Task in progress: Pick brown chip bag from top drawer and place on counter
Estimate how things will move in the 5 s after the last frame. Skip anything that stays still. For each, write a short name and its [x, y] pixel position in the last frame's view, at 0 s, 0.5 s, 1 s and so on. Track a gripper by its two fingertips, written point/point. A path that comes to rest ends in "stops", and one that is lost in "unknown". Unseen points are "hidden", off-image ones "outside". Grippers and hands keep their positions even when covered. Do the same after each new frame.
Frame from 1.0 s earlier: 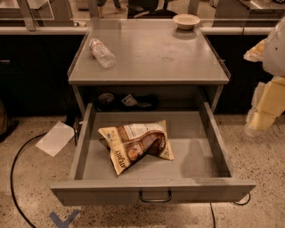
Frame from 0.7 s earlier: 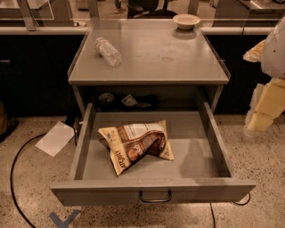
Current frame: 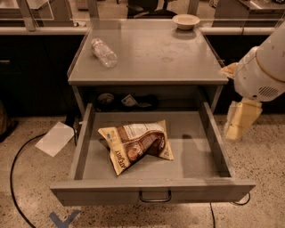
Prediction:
robot gripper: [220, 72]/[229, 139] [206, 82]/[214, 143] [192, 91]/[202, 148] [185, 92]/[195, 148] [170, 93]/[179, 146] [157, 100]/[165, 150] [151, 106]/[159, 156] [142, 114]/[151, 163] [135, 123]/[145, 169] [135, 133]/[141, 161] [134, 138]/[137, 154]

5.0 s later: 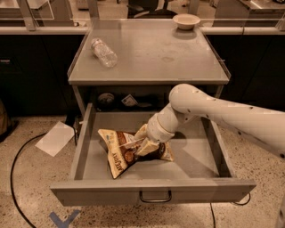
brown chip bag: [134, 149] [140, 142] [150, 120] [149, 104] [149, 88] [151, 82] [152, 69] [164, 52] [172, 48] [164, 52] [161, 54]
robot gripper: [134, 138]/[137, 154] [139, 129]/[142, 139] [148, 103]/[148, 113] [148, 87]/[149, 96] [148, 70]/[150, 80] [150, 64]/[151, 73] [151, 52]/[151, 61] [161, 36]/[162, 44] [168, 33]/[169, 41] [161, 39]/[162, 46] [159, 41]/[160, 49]

